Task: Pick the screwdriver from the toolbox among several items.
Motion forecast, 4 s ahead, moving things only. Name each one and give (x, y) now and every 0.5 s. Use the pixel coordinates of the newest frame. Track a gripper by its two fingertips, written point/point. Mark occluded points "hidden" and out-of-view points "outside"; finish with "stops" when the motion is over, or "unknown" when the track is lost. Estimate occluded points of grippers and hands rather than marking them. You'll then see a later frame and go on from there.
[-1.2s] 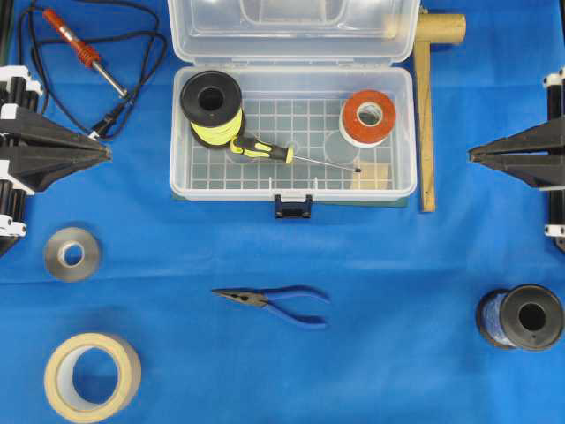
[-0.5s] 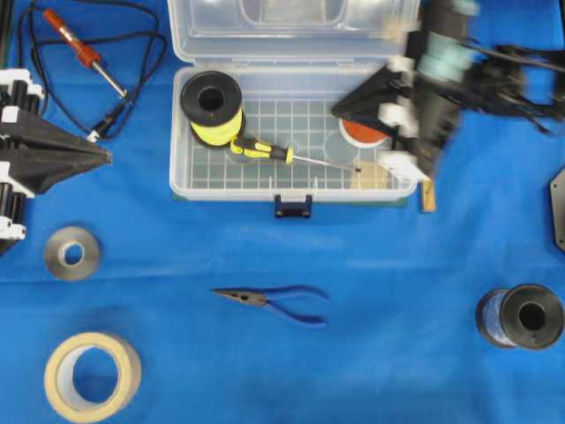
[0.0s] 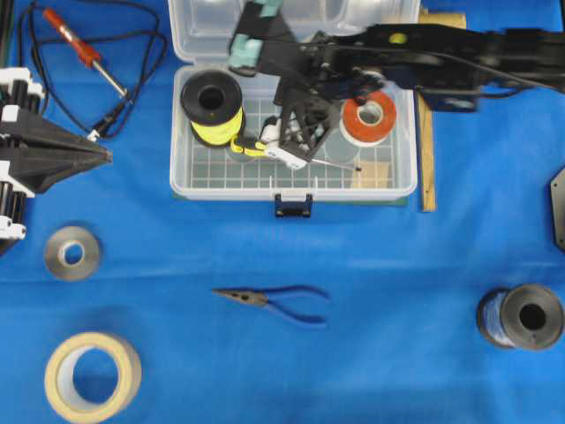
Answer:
yellow and black screwdriver: (294, 156) (294, 156) (306, 142) (307, 170) (289, 268) stops
robot's right gripper: (261, 148)/(285, 106) (257, 168)/(279, 131) (265, 152)/(275, 135) (281, 177)/(292, 156) (254, 281)/(263, 260) (250, 278)/(258, 259) (244, 279)/(263, 230) (335, 233)/(351, 173) (471, 210)/(476, 152)

